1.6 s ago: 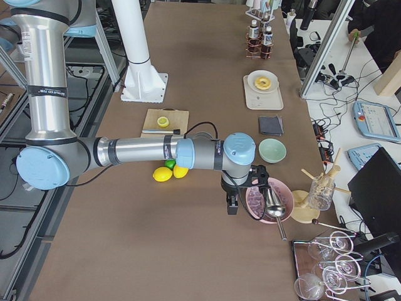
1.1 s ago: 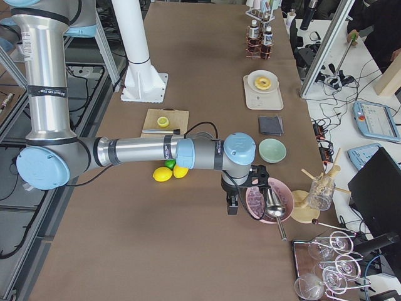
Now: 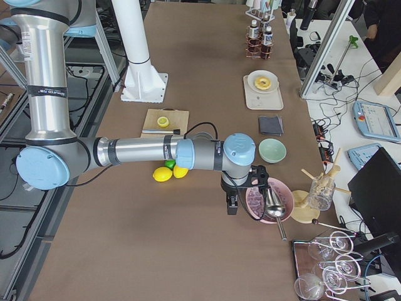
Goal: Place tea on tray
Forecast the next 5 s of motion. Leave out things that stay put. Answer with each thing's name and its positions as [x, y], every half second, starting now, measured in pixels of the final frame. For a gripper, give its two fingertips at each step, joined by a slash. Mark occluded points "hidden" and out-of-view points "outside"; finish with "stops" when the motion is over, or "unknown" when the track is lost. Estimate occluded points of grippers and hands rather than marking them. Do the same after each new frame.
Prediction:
robot's left gripper: outside outside outside outside outside outside outside/[237, 1] [243, 1]/[240, 5] [247, 8]/[244, 13] [249, 9]/[247, 15] [250, 16]/[249, 23]

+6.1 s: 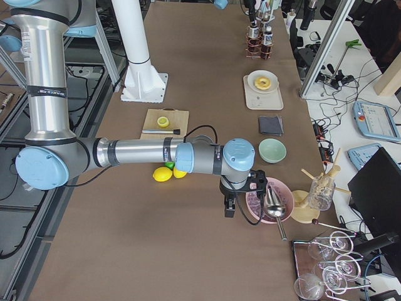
tea bottle with white cap: [253, 36] [253, 36] [253, 36] [254, 33] [256, 25] [256, 17] [251, 17] [241, 30] [231, 43] [220, 57] [211, 70]
robot's left gripper: [254, 21]/[253, 28] [254, 23]/[253, 27] [254, 23]/[254, 27] [255, 23]/[254, 25] [259, 13]/[259, 16] [259, 0]/[259, 3] outside [242, 12]/[243, 14] [233, 25]/[233, 28] [222, 42]/[222, 45] [212, 55]/[212, 58]

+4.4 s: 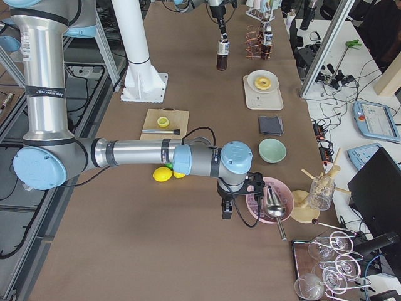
tea bottle with white cap: [222, 54] [212, 69] [210, 72] [209, 75] [209, 77] stops
robot's left gripper: [224, 37]/[225, 40] [214, 53]/[214, 56] [209, 58]/[209, 61] [210, 61]/[210, 65] [210, 62]/[210, 66] [211, 63]/[211, 67] [212, 64]/[212, 67] [213, 59]/[213, 68] [216, 53]/[216, 62] [231, 42]/[231, 50] [234, 35]/[234, 42]

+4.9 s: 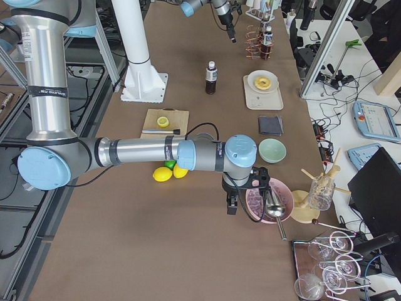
robot's left gripper: [234, 37]/[234, 44] [239, 16]/[237, 23] outside/[240, 3] outside outside outside stops
robot's right gripper: [231, 187]/[230, 210] [236, 182]/[236, 204] [242, 166]/[245, 188] [253, 123]/[259, 141] [248, 82]/[250, 97] [239, 65]/[239, 78] [224, 58]/[224, 69] [215, 54]/[214, 65] [213, 56]/[213, 65] [211, 58]/[211, 67] [211, 60]/[211, 68]

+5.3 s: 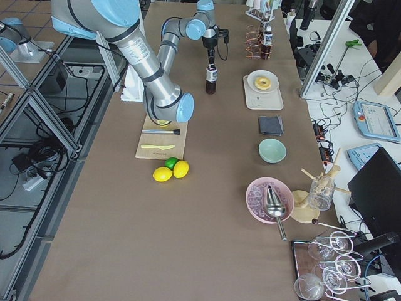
tea bottle with white cap: [211, 78] [211, 78] [211, 79] [212, 79] [217, 80] [236, 82] [254, 84] [262, 86] [264, 88] [266, 91] [266, 92]
robot's right gripper: [213, 63]/[213, 68] [213, 64]/[213, 69] [212, 63]/[212, 68] [213, 64]/[212, 69] [216, 63]/[216, 67] [233, 58]/[233, 61] [257, 62]/[257, 66] [271, 73]/[272, 76] [271, 72]/[272, 76] [270, 76]/[271, 79] [270, 78]/[271, 81]

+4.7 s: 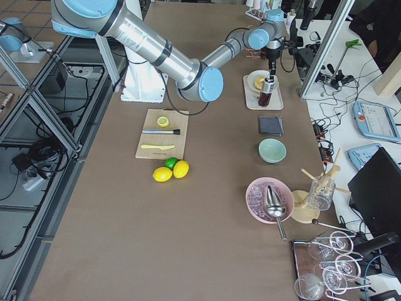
robot's right gripper: [271, 76]/[271, 79] [270, 77]/[271, 82] [272, 70]/[273, 80] [266, 60]/[267, 70] [245, 78]/[247, 88] [228, 131]/[233, 143] [228, 170]/[234, 189] [229, 194]/[233, 217] [230, 196]/[234, 219] [231, 195]/[236, 217] [232, 194]/[236, 217]

